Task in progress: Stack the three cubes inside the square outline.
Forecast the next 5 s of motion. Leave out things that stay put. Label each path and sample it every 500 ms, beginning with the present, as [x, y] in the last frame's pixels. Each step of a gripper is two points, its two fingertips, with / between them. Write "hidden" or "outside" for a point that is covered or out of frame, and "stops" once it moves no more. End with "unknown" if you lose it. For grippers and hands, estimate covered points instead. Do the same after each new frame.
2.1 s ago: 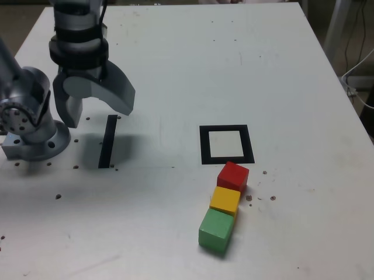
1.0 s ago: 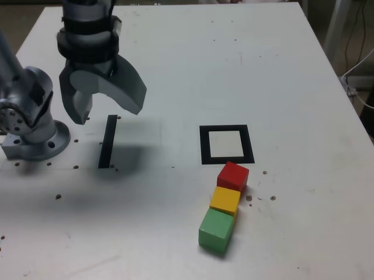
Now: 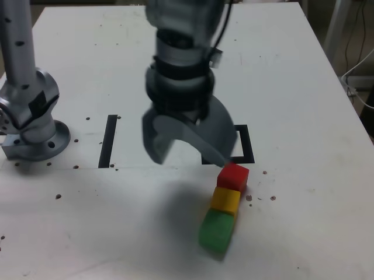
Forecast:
red cube: [233, 179] [233, 179] [233, 179] [233, 179] [230, 180] [222, 178] [223, 154] [224, 138] [225, 136] [227, 136] [228, 136]
gripper: [225, 174]/[168, 154] [244, 194]/[190, 171] [254, 202]/[202, 179] [256, 198]/[212, 178] [236, 185]/[216, 175] [231, 182]/[216, 175] [233, 152]/[218, 147] [229, 143]/[214, 140] [229, 136]/[215, 134] [244, 141]/[216, 138] [261, 137]/[213, 132]

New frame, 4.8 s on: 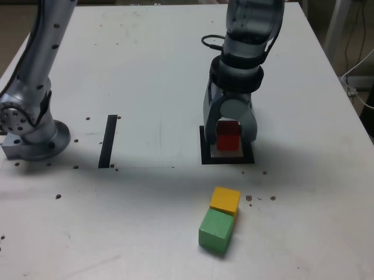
yellow cube: [224, 205] [224, 205] [224, 205] [224, 205] [224, 205] [221, 203] [218, 200] [215, 198] [217, 138] [220, 114] [227, 114]
gripper: [262, 142]/[214, 136] [253, 120]/[204, 116] [262, 134]/[206, 123] [254, 187]/[196, 167] [250, 210]/[198, 189] [233, 213]/[200, 199] [228, 206]/[212, 200] [224, 200]/[208, 193] [224, 139]/[207, 135] [224, 114]/[209, 112] [230, 115]/[215, 113]

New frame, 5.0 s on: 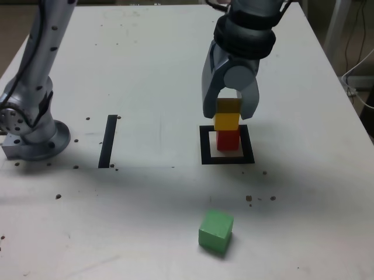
yellow cube: [227, 114] [229, 117] [231, 119] [232, 121] [232, 121] [232, 121] hidden hidden hidden hidden hidden
gripper: [230, 115]/[215, 113] [233, 117]/[218, 115] [237, 120]/[219, 117] [263, 124]/[217, 115] [262, 101]/[211, 93] [263, 135]/[203, 120] [238, 202]/[175, 175] [234, 237]/[173, 205] [239, 256]/[182, 223] [236, 254]/[190, 228] [213, 241]/[192, 229]

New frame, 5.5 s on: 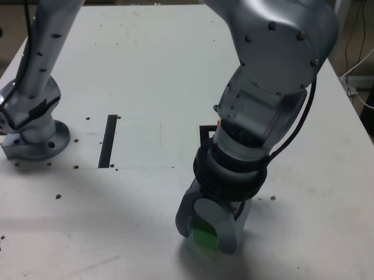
green cube: [209, 230] [203, 178] [220, 108] [230, 93] [233, 97] [236, 101] stops
gripper: [215, 239]/[198, 230] [211, 188]/[193, 181] [225, 117]/[208, 115] [233, 102]/[217, 100] [239, 106]/[223, 105] [256, 111]/[222, 107] [271, 111]/[218, 104] [234, 73]/[178, 68] [163, 91]/[110, 79] [138, 123]/[87, 112] [137, 132]/[85, 121]

